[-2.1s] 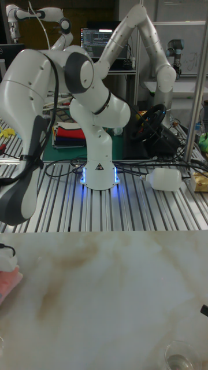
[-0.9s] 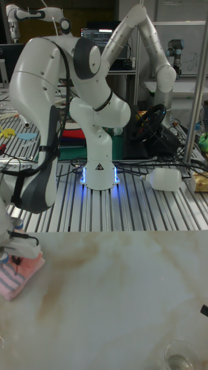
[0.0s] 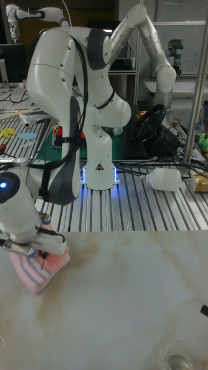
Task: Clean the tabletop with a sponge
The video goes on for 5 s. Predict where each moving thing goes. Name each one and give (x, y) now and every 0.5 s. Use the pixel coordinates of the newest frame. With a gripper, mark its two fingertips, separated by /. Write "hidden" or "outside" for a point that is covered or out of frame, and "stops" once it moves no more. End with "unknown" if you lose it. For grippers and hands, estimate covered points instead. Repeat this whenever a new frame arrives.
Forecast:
pink striped towel: (39, 258) (42, 257) (44, 257) (41, 261) (29, 272) (24, 281) (21, 293) (19, 300) (17, 304) (16, 308) (18, 308)
white robot gripper: (35, 255)/(44, 258) (37, 255)/(46, 257) (39, 255)/(48, 257) (35, 259)/(44, 261) (23, 270)/(32, 273) (17, 279)/(27, 281) (14, 289)/(24, 292) (12, 296)/(22, 299) (10, 299)/(20, 303) (9, 303)/(18, 308) (12, 303)/(21, 308)

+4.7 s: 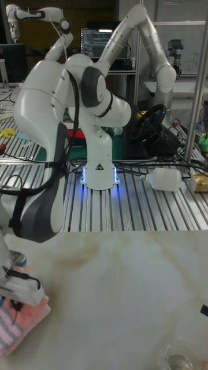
pink striped towel: (15, 310) (20, 307) (26, 304) (32, 301) (26, 298) (21, 295) (16, 292) (10, 304) (16, 309) (32, 309) (42, 296)
white robot gripper: (8, 305)/(18, 309) (14, 302)/(23, 306) (20, 299)/(29, 304) (26, 296)/(35, 301) (20, 293)/(29, 298) (15, 290)/(23, 294) (10, 287)/(19, 292) (3, 299)/(11, 304) (10, 304)/(18, 309) (26, 303)/(35, 309) (38, 291)/(47, 296)

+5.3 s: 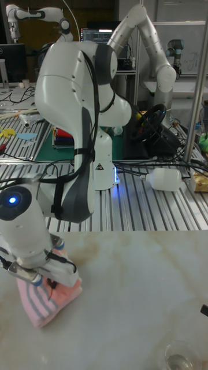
pink striped towel: (48, 287) (41, 284) (31, 281) (23, 278) (27, 276) (31, 275) (36, 272) (40, 269) (34, 272) (29, 275) (28, 274)
white robot gripper: (44, 282)/(53, 287) (36, 280)/(45, 285) (26, 277)/(35, 281) (18, 274)/(27, 279) (21, 272)/(30, 277) (25, 270)/(33, 275) (30, 267)/(38, 272) (34, 265)/(42, 270) (28, 268)/(37, 273) (23, 271)/(31, 276) (22, 270)/(30, 275)

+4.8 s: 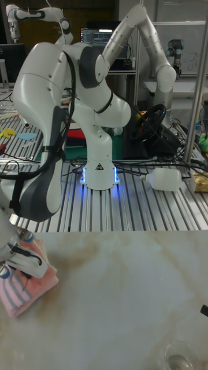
pink striped towel: (27, 276) (31, 270) (37, 264) (46, 260) (55, 256) (59, 255) (54, 256) (43, 256) (32, 256) (22, 257) (18, 256)
white robot gripper: (21, 272)/(29, 278) (25, 266)/(33, 272) (31, 261)/(39, 266) (40, 257)/(48, 262) (50, 253)/(58, 258) (53, 252)/(61, 257) (48, 253)/(57, 258) (37, 253)/(45, 258) (26, 253)/(34, 258) (17, 253)/(24, 258) (13, 253)/(20, 259)

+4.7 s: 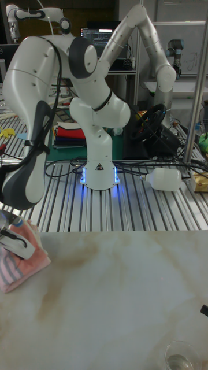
pink striped towel: (20, 257) (17, 256) (11, 256) (5, 256) (3, 258) (1, 260) (1, 259) (2, 256) (14, 256) (26, 255) (31, 255)
white robot gripper: (15, 253)/(22, 258) (12, 253)/(19, 259) (7, 253)/(12, 259) (0, 254)/(3, 259) outside outside outside outside outside (26, 253)/(33, 259) (26, 253)/(33, 259)

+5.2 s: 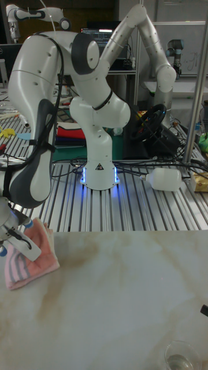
pink striped towel: (31, 255) (38, 258) (47, 260) (64, 260) (66, 258) (68, 258) (68, 258) (70, 257) (72, 257) (67, 256) (61, 255)
white robot gripper: (26, 253)/(33, 259) (34, 256)/(41, 262) (43, 258)/(50, 264) (61, 258)/(68, 264) (63, 257)/(70, 262) (64, 256)/(71, 262) (64, 256)/(72, 262) (66, 256)/(74, 261) (69, 256)/(76, 261) (63, 254)/(72, 258) (57, 252)/(67, 255)

